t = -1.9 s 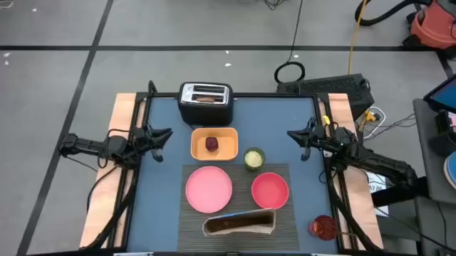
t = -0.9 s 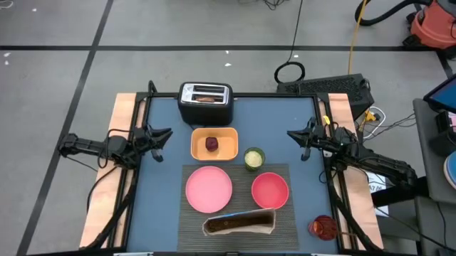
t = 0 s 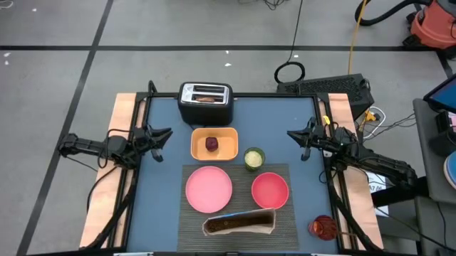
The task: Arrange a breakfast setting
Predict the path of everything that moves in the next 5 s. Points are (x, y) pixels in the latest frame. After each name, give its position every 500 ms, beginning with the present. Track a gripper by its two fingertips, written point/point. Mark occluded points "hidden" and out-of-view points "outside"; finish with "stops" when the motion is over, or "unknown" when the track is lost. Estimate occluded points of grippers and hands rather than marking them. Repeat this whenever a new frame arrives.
robot's left gripper: (172, 130)/(173, 132) (172, 130)/(173, 133) (171, 128)/(174, 136) (171, 127)/(174, 137) (173, 130)/(175, 144) (175, 140)/(170, 157) (186, 161)/(179, 180) (196, 189)/(190, 210) (198, 207)/(195, 228) (206, 214)/(205, 235) (214, 214)/(214, 235)

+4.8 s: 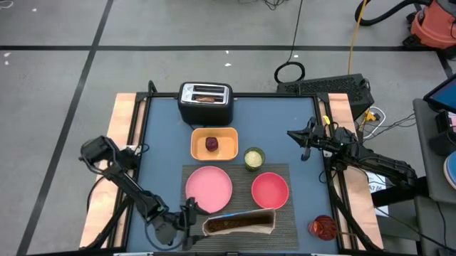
orange cereal box: (239, 223) (239, 223) (239, 223) (238, 217) (236, 208) (233, 204) (230, 197) (227, 189) (223, 178) (220, 167) (217, 156)
robot's left gripper: (211, 216)/(210, 237) (218, 211)/(219, 231) (220, 210)/(221, 229) (220, 215)/(221, 225) (221, 218)/(221, 223) (218, 217)/(217, 223) (215, 209)/(214, 215) (214, 200)/(214, 205) (209, 192)/(209, 198) (204, 177)/(204, 183) (205, 172)/(206, 177)
robot's right gripper: (287, 134)/(287, 134) (287, 134)/(287, 134) (287, 134)/(287, 134) (287, 134)/(287, 134) (287, 134)/(287, 134) (287, 134)/(287, 134) (287, 134)/(287, 134) (289, 141)/(288, 138) (302, 138)/(293, 130) (292, 148)/(285, 137) (275, 159)/(268, 145)

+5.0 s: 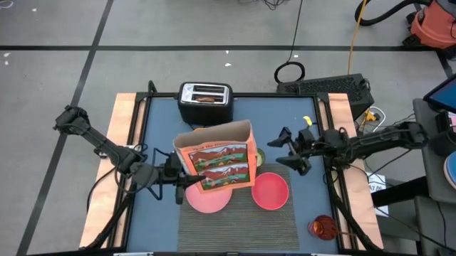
orange cereal box: (217, 156) (218, 155) (218, 154) (217, 153) (218, 152) (221, 149) (225, 145) (241, 142) (248, 131) (253, 125) (253, 125)
robot's left gripper: (205, 172)/(206, 177) (206, 171)/(206, 176) (206, 171)/(206, 176) (206, 170)/(206, 175) (206, 170)/(206, 175) (206, 166)/(207, 177) (198, 162)/(198, 174) (183, 159)/(183, 172) (195, 166)/(195, 176) (206, 167)/(205, 177) (209, 161)/(209, 173)
robot's right gripper: (275, 159)/(268, 145) (255, 166)/(249, 150) (244, 166)/(240, 154) (243, 161)/(241, 158) (242, 159)/(242, 159) (243, 158)/(243, 158) (246, 155)/(246, 155) (257, 147)/(257, 147) (267, 140)/(267, 140) stops

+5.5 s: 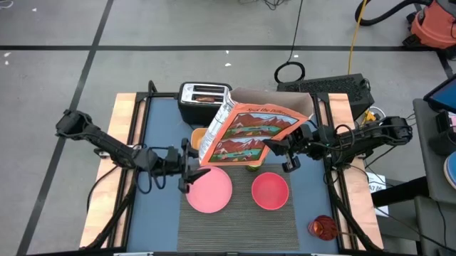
orange cereal box: (252, 126) (253, 126) (254, 126) (255, 126) (256, 125) (255, 125) (254, 124) (251, 135) (244, 161) (235, 184) (228, 195)
robot's left gripper: (210, 155)/(210, 170) (212, 149)/(213, 168) (225, 147)/(228, 168) (229, 141)/(233, 163) (230, 139)/(234, 161) (231, 143)/(233, 157) (231, 146)/(232, 156) (224, 153)/(226, 164) (212, 172)/(213, 184) (203, 196)/(202, 208) (195, 201)/(194, 211)
robot's right gripper: (265, 139)/(265, 139) (266, 139)/(266, 139) (266, 138)/(266, 138) (266, 138)/(266, 138) (266, 139)/(266, 139) (266, 139)/(266, 139) (266, 141)/(265, 137) (266, 148)/(262, 133) (270, 155)/(266, 141) (272, 160)/(269, 146) (272, 160)/(269, 146)

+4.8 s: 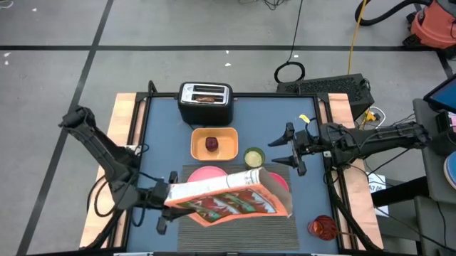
orange cereal box: (230, 197) (224, 191) (227, 183) (229, 174) (234, 184) stops
robot's left gripper: (198, 201)/(196, 212) (191, 198)/(190, 207) (196, 189)/(194, 198) (198, 177)/(198, 185) (202, 184)/(203, 193) (203, 182)/(204, 190) stops
robot's right gripper: (272, 160)/(269, 146) (272, 160)/(269, 147) (281, 156)/(278, 142) (286, 149)/(285, 135) stops

